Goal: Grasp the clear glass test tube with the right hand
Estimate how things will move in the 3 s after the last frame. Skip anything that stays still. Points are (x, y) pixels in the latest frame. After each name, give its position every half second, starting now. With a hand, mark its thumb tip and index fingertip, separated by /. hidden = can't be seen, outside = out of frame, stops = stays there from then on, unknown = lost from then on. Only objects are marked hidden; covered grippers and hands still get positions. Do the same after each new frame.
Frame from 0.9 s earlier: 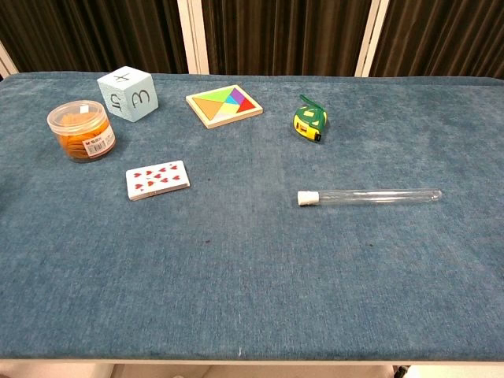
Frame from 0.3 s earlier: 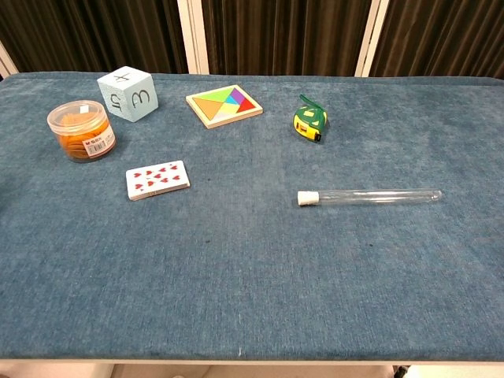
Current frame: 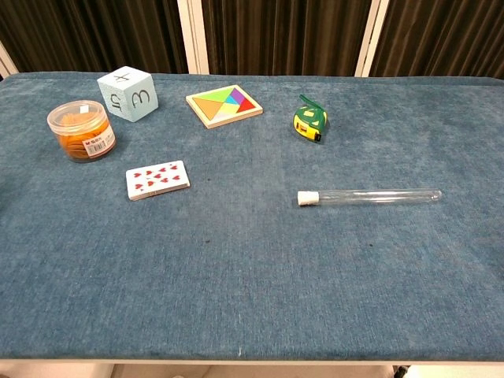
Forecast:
clear glass test tube with white stopper: (369, 197) (369, 197) (369, 197) (369, 197) (369, 196) (363, 189) (343, 165)
right robot hand: outside (502, 150)/(467, 113) (386, 213)/(359, 172) (362, 202)/(353, 180) (352, 204)/(349, 190) (341, 196)/(338, 183) (328, 171)/(324, 156)

